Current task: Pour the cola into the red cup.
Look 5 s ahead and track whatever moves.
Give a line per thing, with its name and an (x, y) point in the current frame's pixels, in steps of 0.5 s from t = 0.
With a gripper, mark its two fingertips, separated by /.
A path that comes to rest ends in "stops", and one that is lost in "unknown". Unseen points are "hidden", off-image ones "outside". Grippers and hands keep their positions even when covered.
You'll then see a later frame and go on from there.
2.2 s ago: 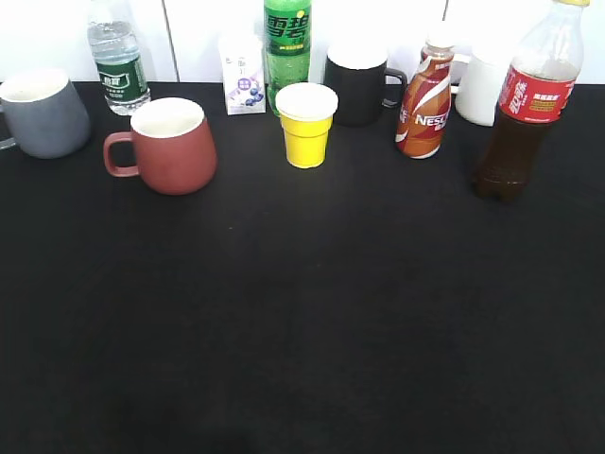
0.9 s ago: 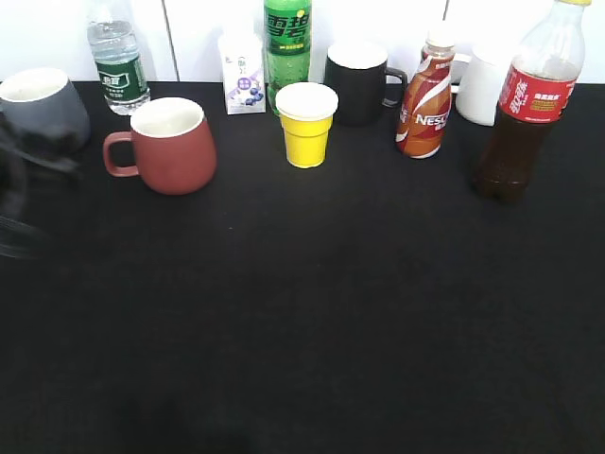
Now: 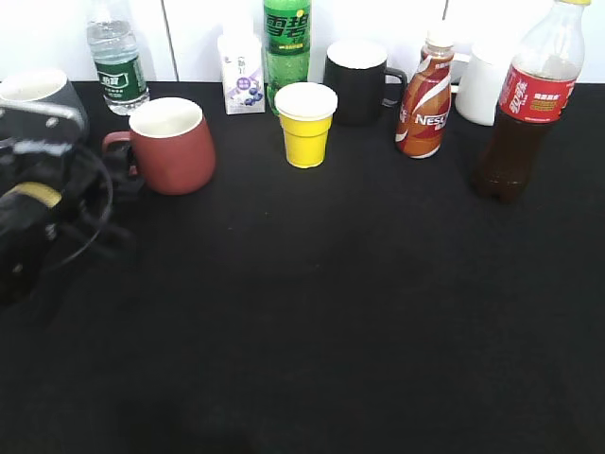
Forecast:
red mug: (169, 146) (191, 150) (212, 154) (230, 158) (230, 159) (231, 160) (281, 171) (338, 180) (382, 185) (384, 192) (384, 185)
cola bottle with red label: (531, 102) (531, 102) (531, 102) (531, 102) (531, 102) (528, 99) (542, 54) (561, 14) (581, 2) (584, 7) (583, 14)
robot's left gripper: (84, 148)/(126, 153) (107, 122)/(113, 122) (190, 124)/(196, 127) (191, 125)/(196, 127) (191, 125)/(196, 128) (191, 125)/(196, 128) (208, 135)/(212, 139) (344, 123)/(349, 127) (342, 134)/(347, 138) (349, 135)/(353, 140) (345, 128)/(350, 132)
robot's right gripper: outside outside outside (563, 144)/outside (493, 134)/(546, 129) (481, 120)/(519, 113) (484, 109)/(523, 99) (491, 41)/(534, 3) (515, 9)/outside (517, 8)/outside (521, 8)/outside

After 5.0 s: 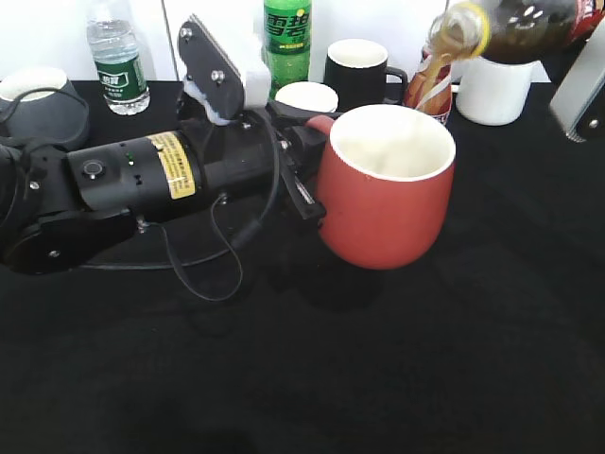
red mug: (384, 185) (385, 186) (384, 187) (359, 160) (242, 106) (170, 128) (186, 149) stops
cola bottle with red label: (583, 13) (583, 17) (581, 18) (580, 17) (555, 26) (555, 24) (555, 24) (553, 83) (545, 95) stops
robot's left gripper: (345, 128)/(350, 133) (345, 127)/(350, 132) (346, 129)/(350, 134) (340, 108)/(346, 113) (181, 68)/(186, 71) (136, 132)/(142, 134) (129, 147)/(148, 151) (46, 111)/(70, 118) (47, 107)/(72, 115) (58, 184)/(81, 188) outside
robot's right gripper: (521, 8)/outside (524, 15)/outside (525, 14)/outside (496, 29)/outside (496, 35)/(538, 17) (497, 32)/(538, 15) (497, 32)/(538, 15) (514, 75)/(557, 70) (497, 103)/(547, 99) (520, 152)/(576, 148) outside

